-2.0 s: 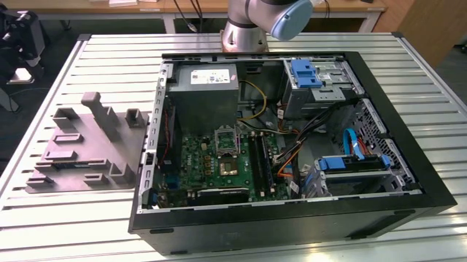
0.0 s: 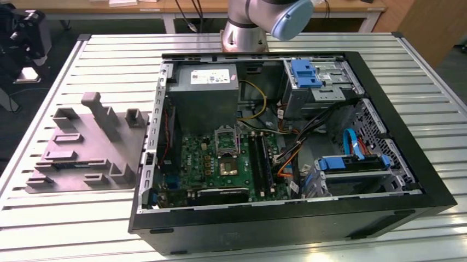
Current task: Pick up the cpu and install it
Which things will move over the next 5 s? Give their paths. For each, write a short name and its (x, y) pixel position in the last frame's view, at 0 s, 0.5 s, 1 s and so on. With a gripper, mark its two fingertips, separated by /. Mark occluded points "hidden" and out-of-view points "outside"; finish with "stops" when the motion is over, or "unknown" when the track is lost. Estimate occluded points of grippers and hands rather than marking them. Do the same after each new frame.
silver square CPU chip: (27, 75) (31, 75) (34, 75) (35, 75) (37, 75) (38, 75) (39, 75) (41, 75) (42, 75) (44, 75) (46, 75)
gripper: (48, 83)/(24, 85) (51, 83)/(27, 85) (54, 83)/(30, 84) (57, 83)/(32, 84) (57, 83)/(33, 84) (57, 83)/(32, 85) (57, 83)/(32, 85) (59, 83)/(34, 85) (61, 83)/(37, 84) (64, 83)/(40, 84) (65, 83)/(41, 84)

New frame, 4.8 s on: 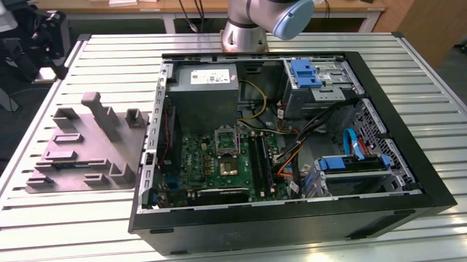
silver square CPU chip: (45, 75) (47, 75) (48, 75) (49, 75) (50, 75) (53, 75) (56, 75) (59, 74) (62, 74) (66, 74) (66, 75)
gripper: (65, 83)/(41, 84) (66, 83)/(42, 84) (67, 83)/(43, 84) (69, 83)/(44, 84) (69, 83)/(45, 84) (70, 83)/(46, 84) (73, 83)/(49, 84) (77, 82)/(53, 84) (80, 82)/(56, 84) (84, 82)/(60, 83) (84, 83)/(60, 85)

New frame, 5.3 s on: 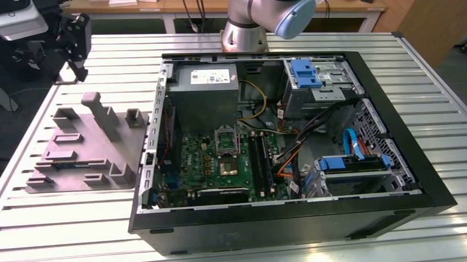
silver square CPU chip: (66, 76) (70, 77) (74, 77) (78, 77) (81, 77) (83, 77) (84, 77) (86, 77) stops
gripper: (84, 85)/(60, 86) (88, 85)/(64, 86) (93, 85)/(68, 86) (97, 84)/(73, 86) (99, 85)/(75, 86) (100, 85)/(76, 86) (101, 85)/(77, 86) (103, 85)/(80, 86) stops

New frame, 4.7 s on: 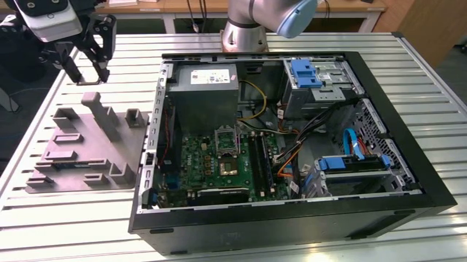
silver square CPU chip: (88, 77) (90, 77) (91, 77) (93, 77) (94, 77) (95, 77) (96, 77) stops
gripper: (106, 85)/(82, 86) (107, 84)/(83, 86) (108, 84)/(84, 86) (110, 84)/(86, 86) (111, 84)/(87, 86) (112, 84)/(88, 86) stops

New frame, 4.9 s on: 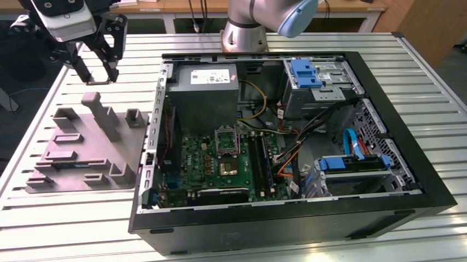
silver square CPU chip: (98, 77) (100, 77) (101, 77) (102, 77) (103, 77) (106, 77) (109, 77) (110, 77) (112, 77) (114, 77) (116, 77)
gripper: (115, 84)/(91, 85) (116, 84)/(92, 85) (117, 84)/(93, 85) (118, 84)/(94, 85) (120, 84)/(97, 85) (123, 84)/(99, 85) (125, 84)/(101, 85) (127, 83)/(103, 85) (129, 83)/(105, 85) stops

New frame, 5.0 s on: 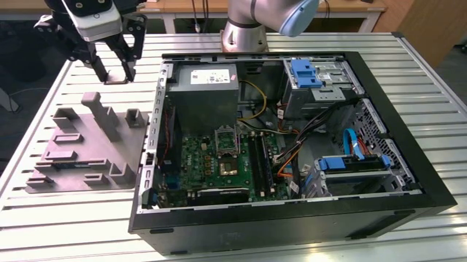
silver square CPU chip: (116, 77) (118, 77) (119, 76) (121, 76) (122, 76) (124, 76) (125, 76) (127, 76) (130, 76) (133, 76) (137, 76)
gripper: (133, 83)/(109, 84) (134, 83)/(111, 84) (135, 83)/(112, 84) (136, 83)/(113, 84) (138, 83)/(114, 84) (140, 83)/(116, 84) (141, 83)/(117, 84) (143, 83)/(120, 84) (146, 83)/(123, 84) (150, 83)/(127, 84) (153, 83)/(130, 84)

